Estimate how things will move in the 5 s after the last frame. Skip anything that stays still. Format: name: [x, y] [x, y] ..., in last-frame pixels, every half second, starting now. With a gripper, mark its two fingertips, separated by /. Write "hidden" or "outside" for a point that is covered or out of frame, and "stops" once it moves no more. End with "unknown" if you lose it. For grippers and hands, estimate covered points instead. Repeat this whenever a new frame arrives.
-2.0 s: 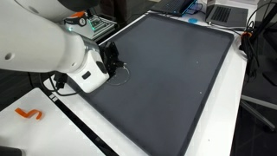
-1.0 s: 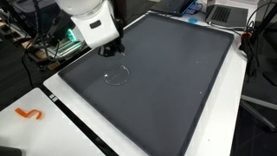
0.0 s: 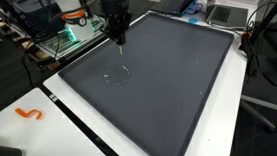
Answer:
thin pale stick: [120, 48] [119, 46] [119, 46] [123, 55] [127, 67] [125, 73] [125, 74] [127, 72] [129, 69] [129, 66] [129, 68]
gripper: [118, 45]/[121, 43] [118, 42]/[120, 40] [117, 42]/[120, 40] [121, 53]/[123, 51] [125, 65]/[127, 63] [124, 71]/[126, 69] [124, 73]/[126, 71] [124, 72]/[126, 70] [129, 66]/[131, 64] [129, 62]/[131, 61] [130, 63]/[132, 62]

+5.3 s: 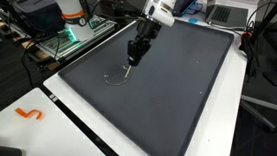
thin pale stick: [129, 70] [129, 73] [128, 75] [127, 72] [127, 72] [127, 71] [127, 72] [126, 73] [125, 75] hidden hidden
gripper: [131, 65]/[133, 65] [132, 70]/[134, 70] [131, 70]/[133, 70] [130, 68]/[132, 68] [130, 68]/[132, 68] [131, 68]/[132, 68] [130, 69]/[132, 69] [129, 71]/[131, 70] [127, 73]/[129, 72] [122, 77]/[125, 75] [122, 78]/[124, 75]

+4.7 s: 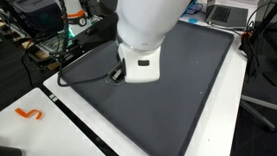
thin pale stick: hidden hidden hidden [126, 71] [127, 71] [127, 70] [128, 69] [128, 68] [129, 66] [130, 65] [123, 62]
gripper: [122, 78]/[124, 75] [122, 78]/[124, 75] [123, 76]/[124, 73] [122, 75]/[123, 72] [123, 74]/[123, 71] [123, 73]/[123, 70] [123, 73]/[123, 69] [123, 71]/[123, 68] [124, 69]/[124, 66] [125, 67]/[126, 64] [119, 61]/[120, 58]

